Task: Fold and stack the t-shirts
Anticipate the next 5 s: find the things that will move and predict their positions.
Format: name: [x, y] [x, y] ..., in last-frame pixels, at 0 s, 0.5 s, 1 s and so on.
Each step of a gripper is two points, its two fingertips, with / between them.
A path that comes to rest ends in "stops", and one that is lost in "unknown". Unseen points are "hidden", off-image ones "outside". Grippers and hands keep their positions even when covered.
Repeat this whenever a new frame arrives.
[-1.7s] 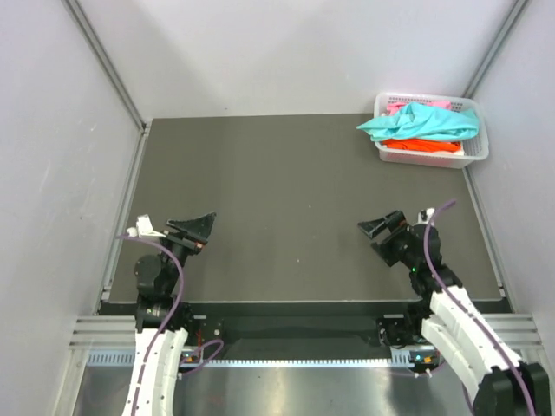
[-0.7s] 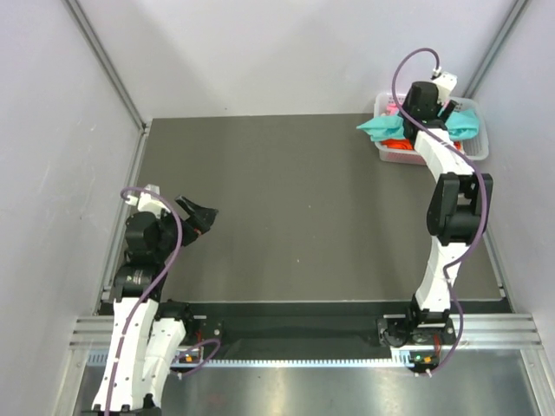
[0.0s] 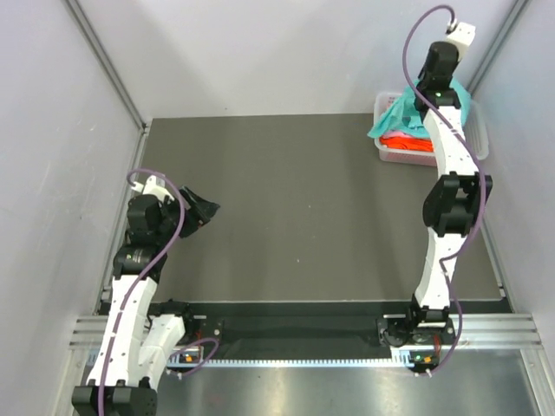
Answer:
turquoise t-shirt: [426, 110] [350, 152] [296, 191] [282, 215] [282, 215] [281, 214] [296, 189] [313, 159] [295, 180] [275, 231] [275, 231]
robot's left gripper: [202, 217]/[218, 205] [201, 200]/[218, 186] [204, 204]/[220, 191] [225, 250]/[245, 235] [207, 248]/[219, 236] [204, 239]/[209, 234] [210, 226]/[210, 226] [208, 99]/[208, 99] [180, 151]/[180, 151] [154, 239]/[179, 220] [201, 187]/[221, 176]
robot's right gripper: [436, 65]/[436, 65] outside [310, 243]/[335, 236] [326, 261]/[344, 264] [328, 263]/[343, 264] [323, 257]/[339, 257] [341, 243]/[342, 243] [393, 120]/[394, 120] [349, 194]/[349, 194] [330, 240]/[347, 241] [345, 191]/[368, 198]

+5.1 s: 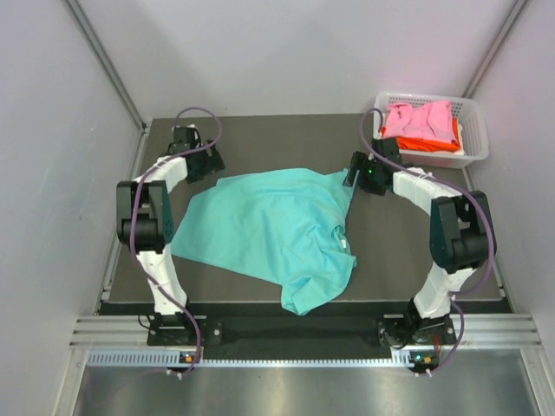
turquoise t-shirt: [275, 231] [275, 229] [295, 222] [304, 220] [301, 212] [300, 208] stops
robot's left gripper: [203, 177]/[224, 168] [231, 168]/[241, 164] [232, 153]/[232, 153] [212, 137]/[221, 134] [218, 192]/[225, 187] [198, 213]/[204, 207] [195, 223]/[201, 217] [195, 224]/[203, 216] [202, 217]/[203, 216] stops
robot's right gripper: [345, 184]/[364, 190] [344, 183]/[349, 184] [356, 160]/[357, 160] [362, 121]/[363, 121] [329, 113]/[333, 113] [338, 166]/[358, 166] [347, 245]/[361, 248] [343, 254]/[360, 262] [341, 259]/[355, 269] [326, 275]/[336, 283] [334, 272]/[334, 272]

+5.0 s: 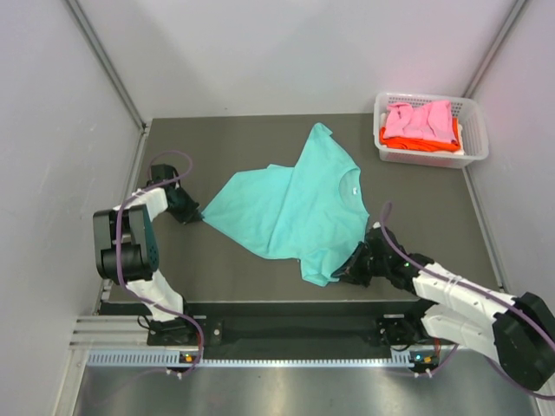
turquoise t-shirt: [300, 208] [283, 173] [304, 182] [289, 221] [276, 237] [280, 240] [280, 247] [279, 252] stops
robot's left gripper: [202, 217]/[202, 217] [172, 150]/[172, 150] [128, 115]/[128, 115] [135, 101]/[135, 101] [199, 158]/[199, 158] [209, 158]/[209, 158] [198, 173]/[198, 173] [195, 202]/[195, 202] [191, 205]/[191, 205] [190, 207]/[190, 207] [177, 204]/[190, 199]
robot's right gripper: [333, 274]/[333, 274] [378, 171]/[378, 171] [475, 157]/[475, 157] [458, 117]/[458, 117] [370, 152]/[370, 152] [356, 153]/[357, 153] [352, 195]/[352, 195] [354, 221]/[354, 221] [350, 238]/[350, 238] [348, 240]/[349, 241] [348, 242]/[363, 248]

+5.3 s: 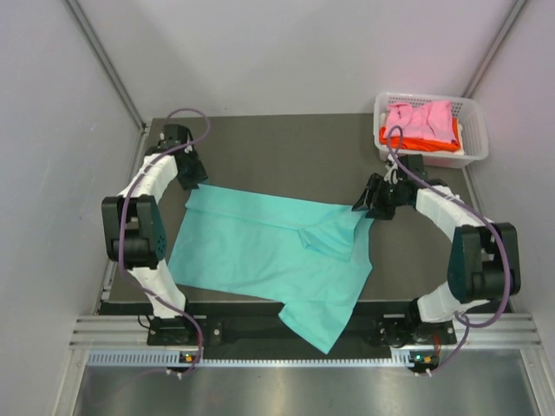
turquoise t-shirt: [278, 255] [278, 255] [278, 255] [278, 255] [278, 255] [278, 255] [278, 255] [279, 249] [285, 223] stops
robot's left gripper: [199, 188]/[207, 184] [212, 198]/[218, 195] [211, 198]/[217, 195] [210, 198]/[215, 195] [192, 197]/[206, 190] [190, 190]/[202, 187] [198, 187]/[200, 187] [197, 185]/[197, 185] [186, 179]/[196, 172] [206, 194]/[213, 190] [299, 214]/[301, 214]
robot's right gripper: [354, 210]/[366, 216] [357, 206]/[369, 213] [368, 211]/[370, 212] [374, 211]/[374, 212] [372, 203]/[384, 207] [368, 212]/[379, 216] [366, 211]/[376, 214] [366, 207]/[367, 208] [359, 162]/[369, 164] [360, 187]/[369, 188] [348, 213]/[349, 214]

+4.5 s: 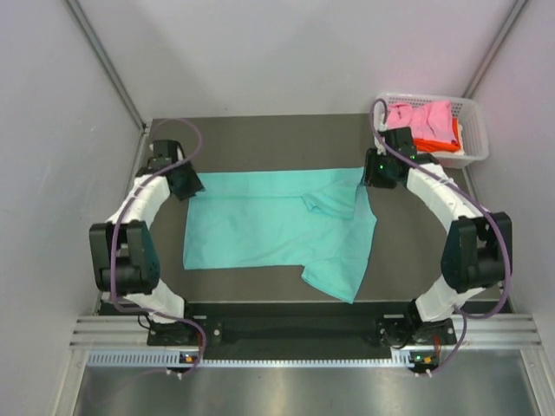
robot's left gripper: [197, 194]/[205, 190] [298, 214]/[300, 214] [297, 207]/[297, 207] [297, 201]/[298, 201] [301, 201]/[301, 201] [303, 199]/[303, 199] [302, 200]/[302, 199] [301, 199]/[301, 199] [295, 202]/[302, 201] [305, 204]/[313, 201] [306, 203]/[314, 199]
robot's right gripper: [362, 184]/[372, 185] [348, 213]/[350, 214] [327, 227]/[327, 227] [315, 216]/[315, 216] [313, 207]/[313, 207] [316, 208]/[316, 208] [316, 206]/[316, 206] [311, 205]/[311, 205] [306, 215]/[307, 216] [355, 216]/[363, 221] [351, 221]/[359, 226]

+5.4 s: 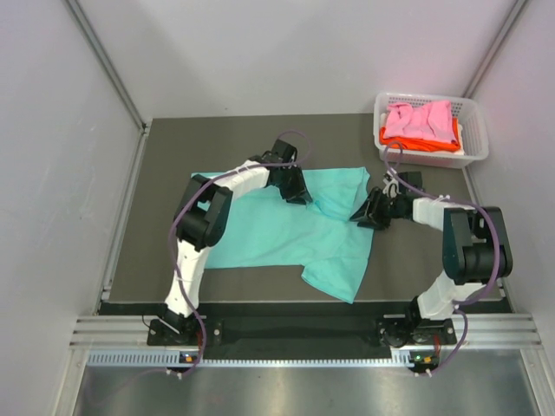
robot's left gripper: [306, 203]/[311, 201] [306, 203]/[309, 202] [306, 203]/[306, 203] [306, 208]/[306, 208] [303, 208]/[303, 208] [289, 205]/[294, 204] [223, 185]/[225, 184] [216, 189]/[218, 188] [192, 228]/[195, 224] [180, 263]/[183, 259] [183, 270]/[186, 264]
robot's right gripper: [350, 219]/[357, 224] [349, 216]/[356, 220] [347, 217]/[354, 222] [346, 219]/[347, 220] [345, 221]/[345, 221] [351, 203]/[358, 207] [349, 173]/[349, 173] [361, 166]/[362, 167] [338, 191]/[354, 192] [340, 249]/[358, 254] [347, 256]/[368, 266]

